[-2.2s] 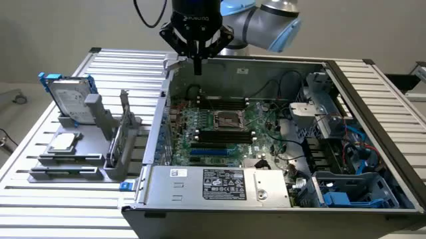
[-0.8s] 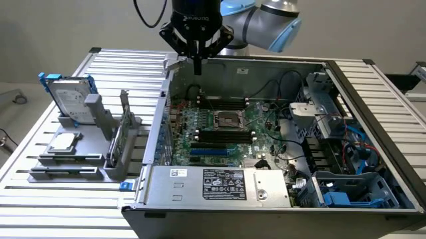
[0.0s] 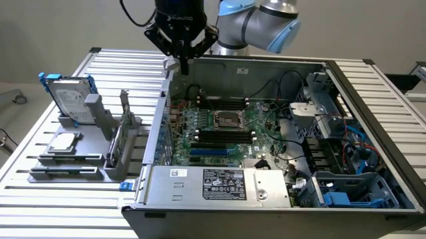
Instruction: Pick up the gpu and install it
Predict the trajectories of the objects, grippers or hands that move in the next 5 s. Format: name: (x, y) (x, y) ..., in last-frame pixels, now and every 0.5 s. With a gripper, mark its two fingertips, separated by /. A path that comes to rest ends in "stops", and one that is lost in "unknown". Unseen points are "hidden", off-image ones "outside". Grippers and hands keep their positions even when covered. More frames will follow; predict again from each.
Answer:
gripper: (184, 72)/(184, 72) (173, 72)/(173, 72) (162, 74)/(162, 74) (151, 75)/(151, 75) (140, 77)/(140, 77) (129, 79)/(129, 79) (119, 81)/(118, 81) (112, 83)/(111, 83) (109, 85)/(108, 85) stops

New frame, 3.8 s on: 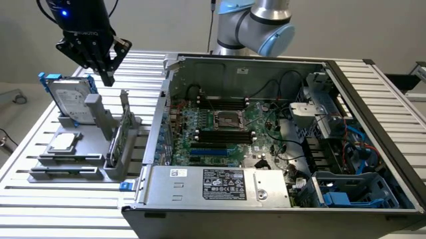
gripper: (110, 84)/(110, 84) (108, 85)/(108, 85) (108, 86)/(108, 85) (108, 85)/(108, 85) (109, 86)/(107, 85) (114, 86)/(102, 85) (114, 92)/(101, 91) (115, 97)/(102, 96) (115, 101)/(102, 101) (116, 106)/(103, 105) (117, 110)/(104, 110)

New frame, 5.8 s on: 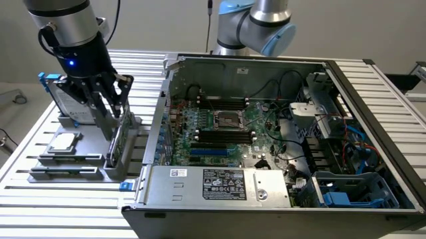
gripper: (118, 116)/(105, 116) (119, 119)/(106, 119) (120, 122)/(107, 122) (121, 125)/(108, 125) (122, 127)/(109, 128) (123, 130)/(111, 131) (124, 132)/(112, 133) stops

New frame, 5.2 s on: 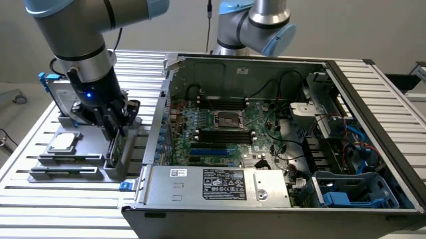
graphics card: (119, 137) (119, 137) (120, 137) (120, 137) (120, 137) (119, 137) (118, 134) (116, 130) (115, 123) (114, 117) (114, 110)
gripper: (124, 134)/(113, 134) (125, 134)/(113, 134) (124, 134)/(114, 134) (123, 134)/(116, 134) (123, 134)/(116, 134) (123, 134)/(115, 134) (121, 130)/(114, 129) (119, 123)/(111, 123) (116, 117)/(108, 116) (113, 109)/(105, 109) (112, 101)/(103, 101)

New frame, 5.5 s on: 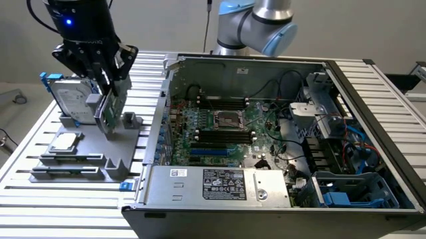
graphics card: (113, 103) (121, 96) (129, 88) (140, 81) (152, 79) (165, 81) (177, 85) (191, 89) (204, 93) (218, 97) (231, 101)
gripper: (117, 93)/(108, 93) (126, 84)/(116, 83) (135, 74)/(125, 73) (146, 65)/(136, 65) (158, 65)/(149, 65) (172, 68)/(162, 67) (185, 73)/(175, 72) (198, 77)/(188, 77) (210, 81)/(201, 81) (222, 86)/(213, 85) (233, 90)/(224, 90)

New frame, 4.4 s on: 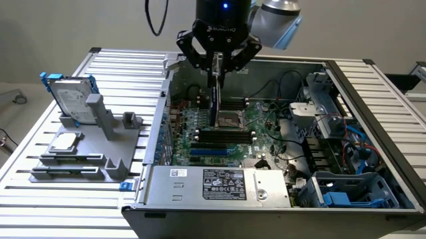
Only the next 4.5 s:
graphics card: (216, 96) (228, 100) (236, 105) stops
gripper: (219, 85)/(210, 84) (231, 89)/(222, 89) (236, 93)/(227, 93) (236, 93)/(227, 93) (236, 93)/(227, 93) (236, 93)/(227, 93) (235, 94)/(227, 93) stops

